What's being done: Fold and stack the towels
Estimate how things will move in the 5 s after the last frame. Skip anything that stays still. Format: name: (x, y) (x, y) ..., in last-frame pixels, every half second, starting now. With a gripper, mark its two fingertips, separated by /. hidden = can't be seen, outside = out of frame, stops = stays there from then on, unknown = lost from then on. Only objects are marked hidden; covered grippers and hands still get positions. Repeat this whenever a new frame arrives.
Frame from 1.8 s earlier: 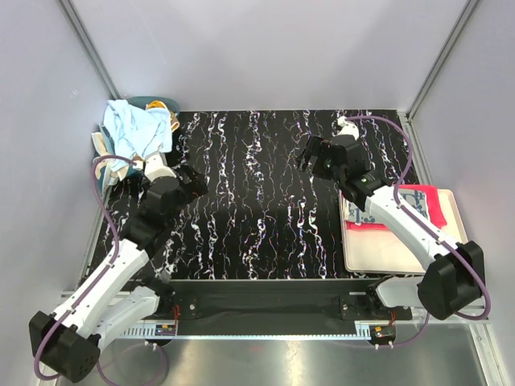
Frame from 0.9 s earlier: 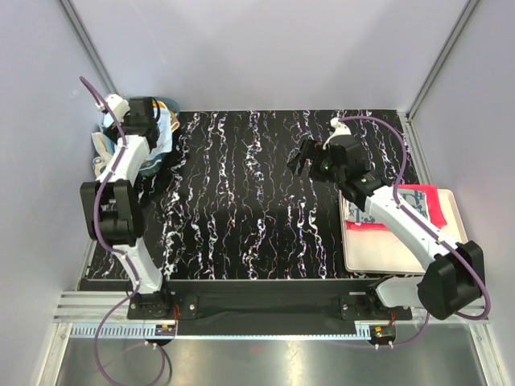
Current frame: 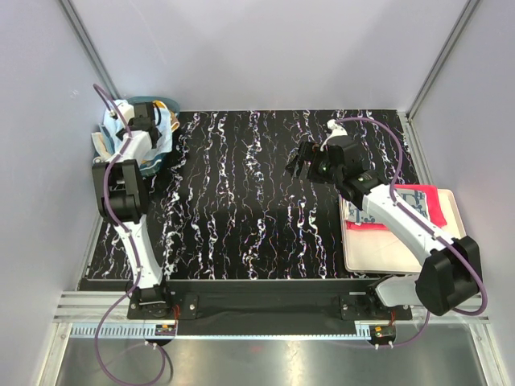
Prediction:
light blue towel: (137, 131) (137, 131) (138, 126) (155, 108) (172, 91) (191, 87) (215, 149) (213, 186) (227, 211) (235, 218) (240, 223)
yellow and brown towel: (150, 127) (150, 127) (153, 131) (155, 135) (158, 140) (159, 143) (155, 141) stops
robot's left gripper: (136, 151)/(147, 140) (144, 147)/(144, 147) (149, 115)/(149, 115) (172, 95)/(172, 95) (174, 60)/(174, 60) (206, 28)/(206, 28) (273, 137)/(273, 137) (302, 232)/(302, 232) (266, 228)/(266, 228) (288, 274)/(291, 278) (216, 210)/(233, 203)
robot's right gripper: (288, 168)/(311, 172) (287, 169)/(311, 172) (286, 169)/(309, 172) (284, 167)/(307, 170) (284, 167)/(306, 170) (285, 166)/(308, 169) (303, 159)/(327, 165) (303, 176)/(328, 182) (300, 210)/(324, 214) (288, 198)/(312, 201) (247, 169)/(267, 167)

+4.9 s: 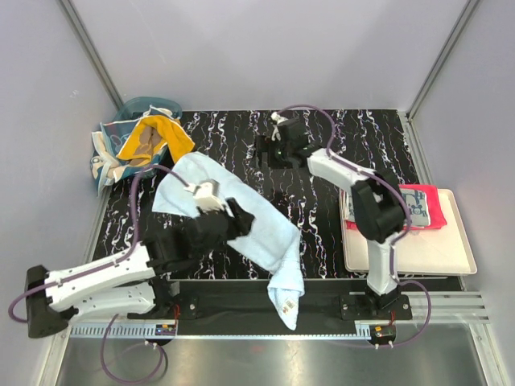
light blue towel: (240, 223) (240, 223) (257, 218) (273, 214) (274, 216) (274, 216) (274, 216) (274, 216) (274, 216) (273, 194) (271, 166)
robot's left gripper: (235, 219)/(252, 217) (187, 210)/(200, 197) (189, 204)/(202, 191) (200, 185)/(213, 174) (210, 160)/(221, 153) (215, 165)/(226, 159) (215, 163)/(224, 158) (215, 160)/(222, 156) (219, 157)/(219, 157) (212, 131)/(212, 131) (214, 98)/(214, 98)
robot's right gripper: (251, 166)/(272, 165) (235, 187)/(251, 183) (265, 189)/(265, 189) (297, 197)/(302, 198) (308, 153)/(319, 156) (300, 145)/(309, 148) (296, 142)/(305, 145) (294, 145)/(303, 146) (299, 148)/(299, 148) (306, 128)/(306, 128) (320, 88)/(320, 88)

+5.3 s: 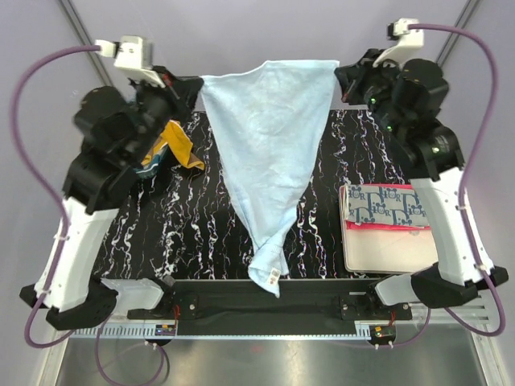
light blue towel: (268, 149) (261, 133) (262, 139) (258, 132) (252, 146) (256, 118) (263, 107) (270, 129) (270, 183) (264, 153) (263, 157)
robot's left gripper: (199, 78)/(199, 78) (155, 70)/(155, 70) (134, 71)/(134, 71) (135, 42)/(135, 42) (175, 34)/(175, 34) (188, 58)/(188, 58) (174, 67)/(174, 67) (146, 28)/(146, 28) (212, 61)/(212, 61) (219, 79)/(219, 79) (220, 107)/(220, 107)
robot's right gripper: (338, 69)/(338, 69) (376, 48)/(376, 48) (392, 53)/(392, 53) (385, 38)/(385, 38) (320, 38)/(320, 38) (316, 57)/(316, 57) (362, 52)/(362, 52) (393, 31)/(393, 31) (314, 50)/(314, 50) (313, 84)/(313, 84) (312, 104)/(312, 104)

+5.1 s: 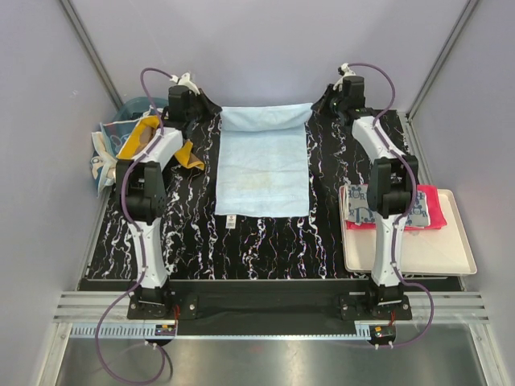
light blue towel: (263, 158) (263, 163) (263, 167) (263, 169) (262, 173) (262, 175) stops
robot's left gripper: (219, 108)/(219, 108) (217, 122)/(217, 122) (218, 141)/(218, 141) (212, 143)/(212, 143) (210, 153)/(210, 153) (214, 173)/(214, 173) (208, 165)/(208, 165) (210, 185)/(210, 185) (214, 195)/(214, 195) (213, 207)/(213, 207) (209, 208)/(213, 206)
robot's right gripper: (313, 108)/(313, 108) (312, 121)/(312, 121) (311, 132)/(311, 132) (313, 137)/(313, 137) (310, 152)/(310, 152) (310, 170)/(310, 170) (313, 160)/(313, 160) (312, 177)/(312, 177) (309, 193)/(309, 193) (310, 202)/(311, 202) (311, 201)/(316, 203)

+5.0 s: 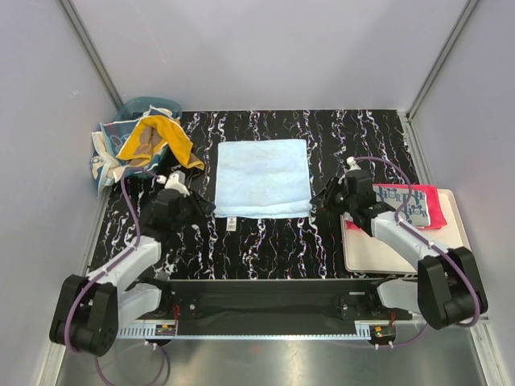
robot's left gripper: (208, 207)/(213, 205) (211, 201)/(216, 199) (220, 199)/(225, 197) (224, 213)/(229, 211) (223, 202)/(229, 200) (217, 139)/(224, 137) (218, 148)/(225, 146) (219, 146)/(226, 144) (216, 147)/(223, 144) (214, 147)/(221, 143) (209, 147)/(217, 144)
robot's right gripper: (311, 201)/(316, 203) (310, 191)/(315, 193) (305, 193)/(310, 195) (304, 201)/(308, 203) (307, 192)/(311, 194) (302, 138)/(307, 140) (301, 143)/(306, 144) (304, 141)/(310, 143) stops

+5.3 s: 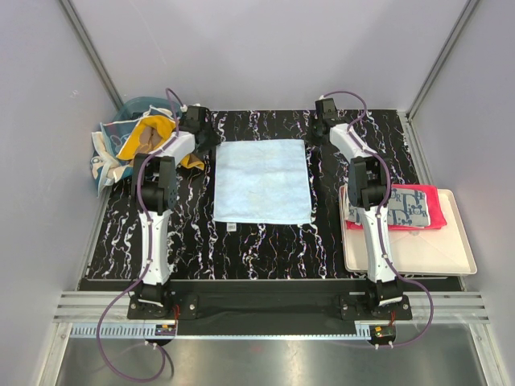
light blue towel: (262, 183) (262, 183) (262, 183) (262, 183) (262, 183) (262, 182) (261, 181) (261, 174) (264, 167) (264, 174) (265, 178)
robot's left gripper: (210, 147)/(217, 144) (213, 146)/(220, 143) (214, 146)/(220, 143) (214, 146)/(219, 143) (215, 145)/(219, 144) (216, 147)/(219, 145) (219, 141)/(219, 141) (219, 134)/(219, 134) (217, 126)/(217, 126) (217, 147)/(217, 147) (220, 164)/(220, 164)
robot's right gripper: (307, 143)/(307, 143) (304, 141)/(307, 142) (307, 142)/(310, 144) (305, 134)/(311, 137) (297, 138)/(305, 141) (299, 142)/(303, 143) (302, 142)/(302, 142) (303, 134)/(303, 134) (307, 123)/(307, 123) (311, 144)/(311, 144) (313, 164)/(313, 164)

